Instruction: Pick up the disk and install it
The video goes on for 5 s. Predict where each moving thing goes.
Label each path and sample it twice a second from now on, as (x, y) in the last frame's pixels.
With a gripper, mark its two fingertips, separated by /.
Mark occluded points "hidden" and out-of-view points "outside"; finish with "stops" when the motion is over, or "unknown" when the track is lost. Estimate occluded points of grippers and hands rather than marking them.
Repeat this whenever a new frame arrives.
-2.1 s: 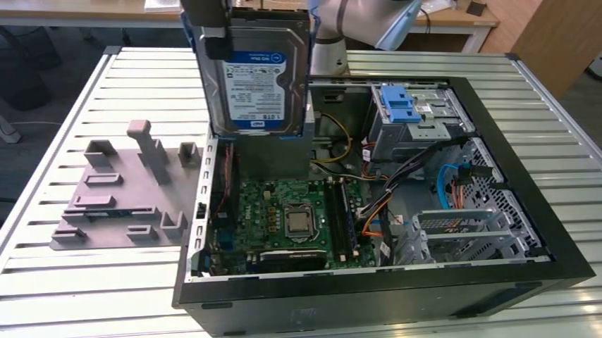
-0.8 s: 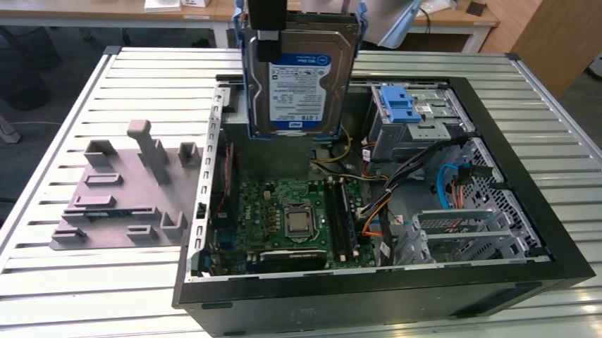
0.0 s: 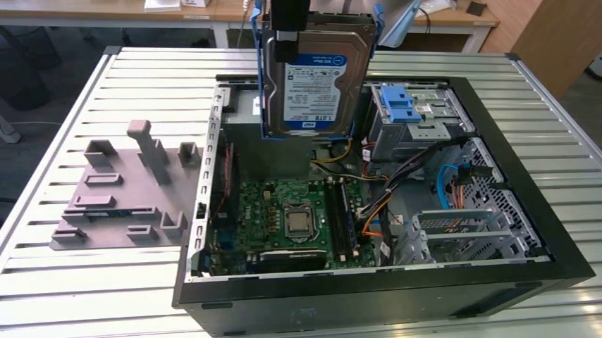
hard disk in blue caddy: (315, 76) (315, 76) (318, 77) (321, 79) (322, 84) (331, 90) (341, 96) (352, 105) (363, 113) (374, 122) (389, 127)
gripper: (287, 45)/(288, 61) (287, 45)/(288, 61) (290, 45)/(291, 61) (293, 46)/(294, 62) (293, 53)/(295, 69) (296, 62)/(298, 79) (315, 64)/(318, 82) (329, 69)/(332, 87) (332, 84)/(335, 103) (343, 92)/(348, 112) (366, 95)/(371, 115)

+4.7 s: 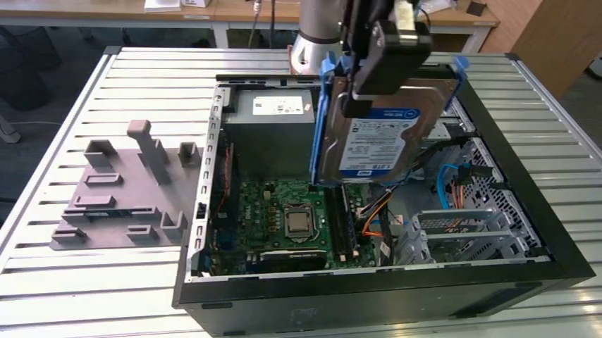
hard disk in blue caddy: (381, 125) (395, 129) (402, 140) (408, 152) (422, 155) (435, 155) (439, 158) (447, 161) (456, 163) (466, 165) (474, 167)
gripper: (353, 93)/(359, 113) (368, 97)/(374, 117) (372, 111)/(378, 133) (379, 123)/(386, 145) (396, 126)/(404, 149) (409, 128)/(417, 150) (411, 132)/(419, 154) (417, 136)/(427, 160) (432, 138)/(442, 161) (444, 139)/(454, 162) (447, 141)/(458, 164)

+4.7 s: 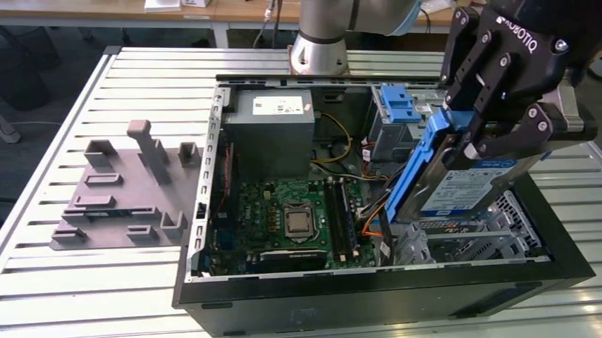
hard disk in blue caddy: (469, 166) (477, 168) (485, 169) (493, 170) (498, 172) (501, 173) (503, 176) (502, 179) (501, 182) (499, 184) (498, 187)
gripper: (445, 140)/(456, 163) (451, 142)/(462, 165) (466, 143)/(478, 166) (476, 144)/(488, 166) (482, 144)/(495, 167) (483, 147)/(496, 169) (486, 149)/(499, 171) (486, 151)/(499, 173) (484, 154)/(497, 176) (483, 157)/(495, 179) (481, 159)/(493, 182)

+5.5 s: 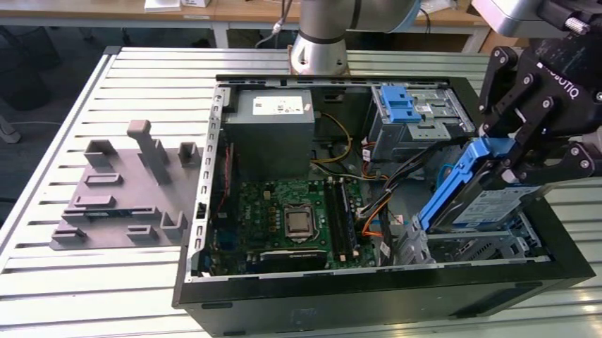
hard disk in blue caddy: (496, 189) (495, 190) (493, 192) (492, 194) (491, 195) (489, 197) (488, 199) (486, 201) (485, 202) stops
gripper: (480, 161)/(492, 183) (479, 163)/(490, 185) (477, 164)/(489, 186) (476, 166)/(488, 188) (475, 168)/(486, 190) (474, 169)/(485, 191) (472, 171)/(483, 193) (471, 173)/(482, 194) (470, 174)/(481, 196) stops

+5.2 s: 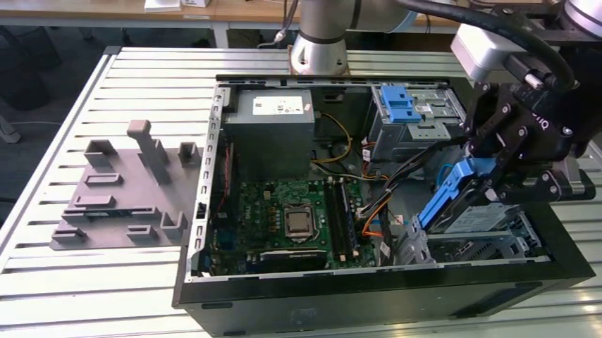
hard disk in blue caddy: (482, 206) (480, 207) (479, 209) (477, 210) (476, 211) (474, 213) (472, 215) (471, 217) (469, 219) (466, 221) (459, 230)
gripper: (467, 178)/(478, 199) (466, 179)/(476, 201) (465, 181)/(475, 202) (464, 182)/(474, 203) (463, 183)/(473, 205) (461, 186)/(470, 207) (458, 189)/(468, 210) (457, 191)/(466, 212) (456, 192)/(465, 213) (454, 194)/(463, 216) (451, 190)/(465, 221)

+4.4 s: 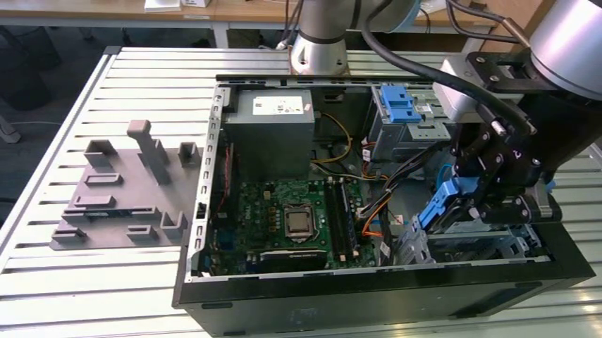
hard disk in blue caddy: (468, 220) (461, 229) (454, 238) stops
gripper: (454, 194)/(463, 215) (452, 191)/(465, 221) (451, 191)/(464, 221) (453, 199)/(461, 215) (456, 205)/(457, 208) (457, 207)/(457, 207) (457, 207)/(457, 207) (457, 207)/(457, 207) (460, 206)/(460, 206) (464, 203)/(464, 204) (463, 197)/(464, 198)

